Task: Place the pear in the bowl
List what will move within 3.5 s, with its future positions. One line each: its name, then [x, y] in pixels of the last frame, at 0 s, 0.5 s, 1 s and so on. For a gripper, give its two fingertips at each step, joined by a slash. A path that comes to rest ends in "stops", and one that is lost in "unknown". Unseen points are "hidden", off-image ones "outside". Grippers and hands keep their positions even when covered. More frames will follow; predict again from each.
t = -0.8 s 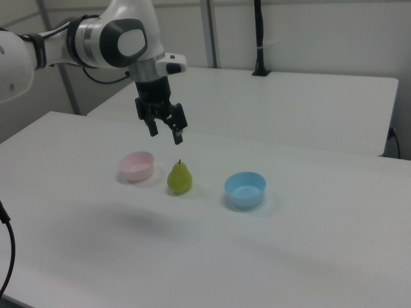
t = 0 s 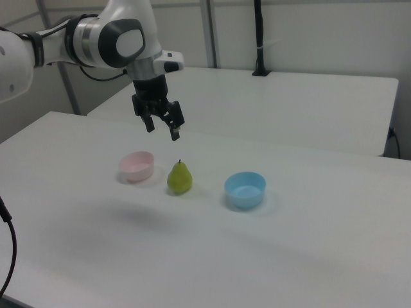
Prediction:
green pear: [180, 178] [180, 178] [180, 178] [177, 177] [158, 166] [139, 156] [136, 157] [139, 164]
gripper: [177, 140]/[154, 132] [166, 146]/[144, 139] [185, 175]/[162, 170] [189, 179]/[168, 175] [186, 162]/[171, 159] [143, 149]/[129, 145] [143, 158]/[130, 155] [146, 154]/[126, 148]

